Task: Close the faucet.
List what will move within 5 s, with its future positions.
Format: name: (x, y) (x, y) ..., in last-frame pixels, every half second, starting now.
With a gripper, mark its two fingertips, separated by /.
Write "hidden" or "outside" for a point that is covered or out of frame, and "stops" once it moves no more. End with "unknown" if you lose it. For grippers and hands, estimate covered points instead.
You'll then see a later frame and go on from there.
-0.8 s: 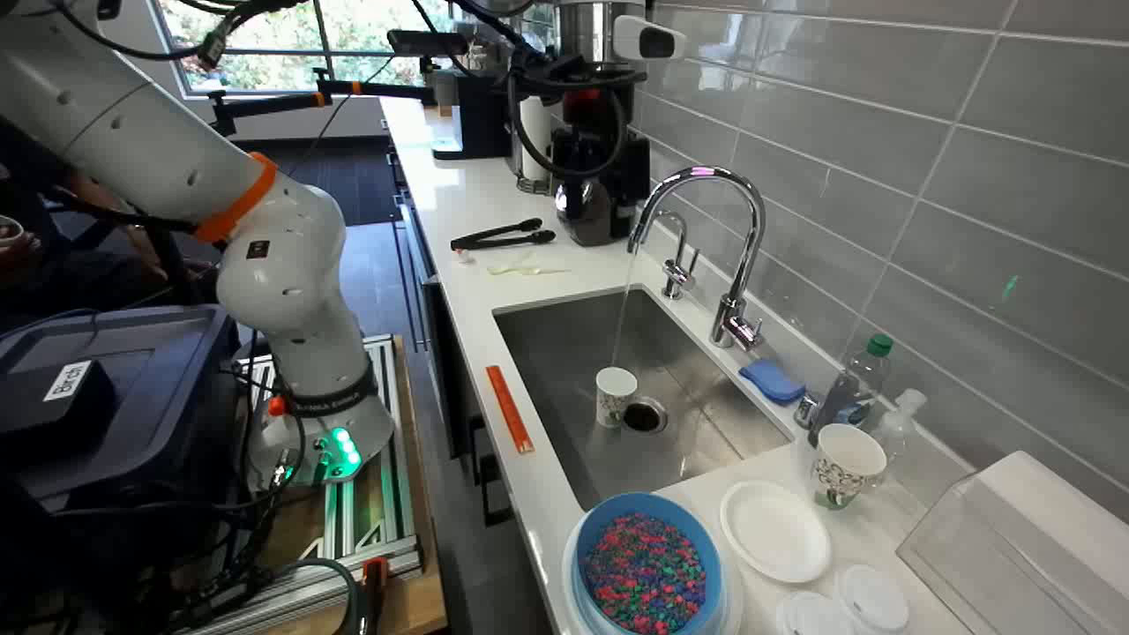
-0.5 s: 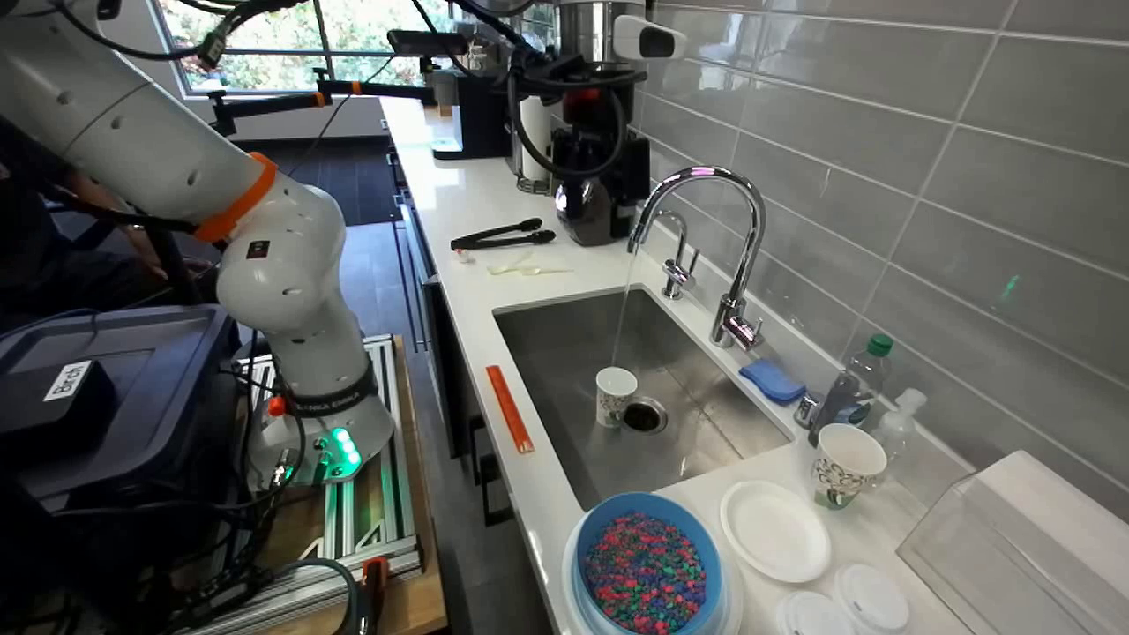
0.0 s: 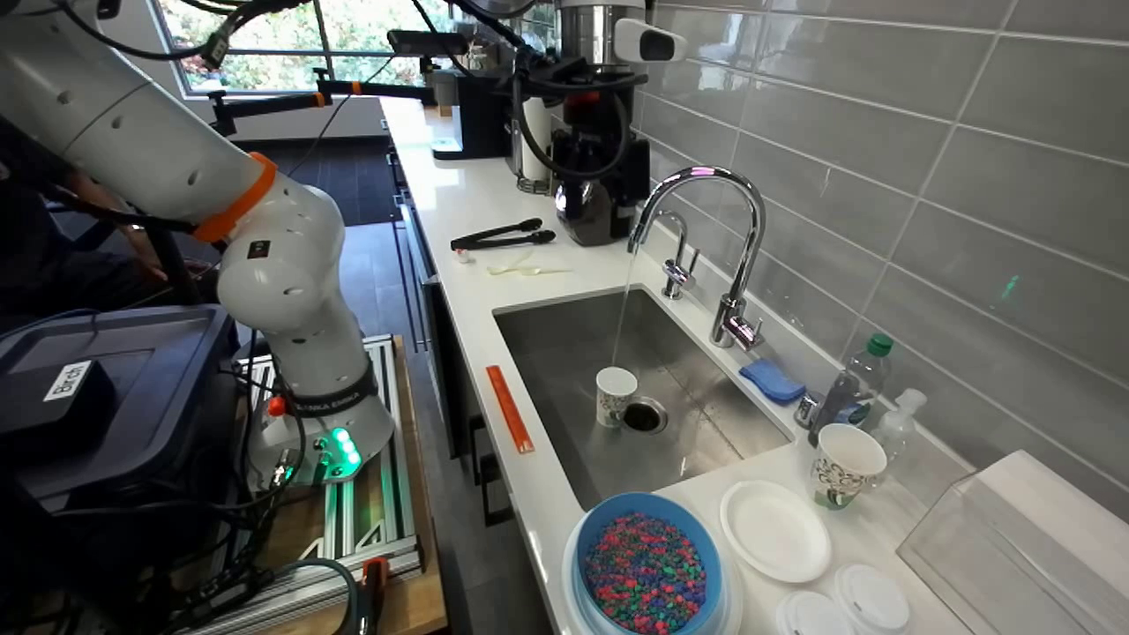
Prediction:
gripper: (619, 239)/(576, 222) (650, 252)/(604, 237) (667, 274)/(623, 257) (668, 272)/(624, 255) (685, 286)/(648, 264) (714, 304)/(680, 279) (732, 307)/(699, 280) (743, 310)/(711, 282) (758, 322)/(728, 292) (766, 330)/(738, 299) (764, 328)/(748, 311)

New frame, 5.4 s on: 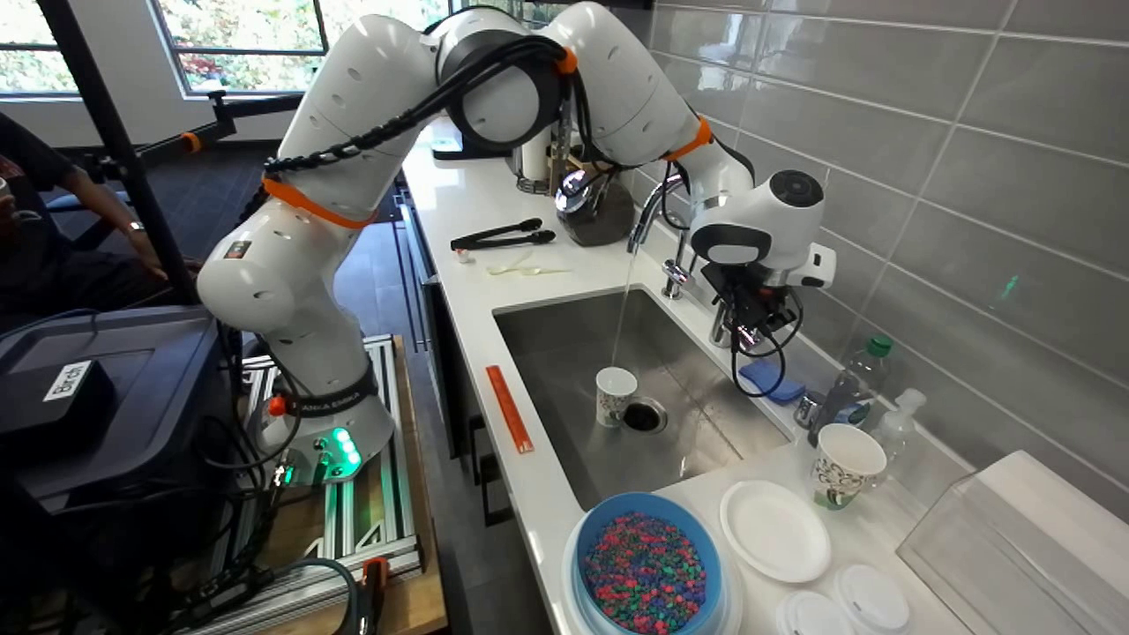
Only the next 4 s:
gripper: (764, 329)/(750, 312) (762, 327)/(758, 322) (761, 328)/(757, 323) (758, 323)/(753, 319) (722, 283)/(718, 279) (733, 292)/(714, 275) (735, 319)/(703, 293) (697, 319)/(664, 295) (659, 301)/(629, 277)

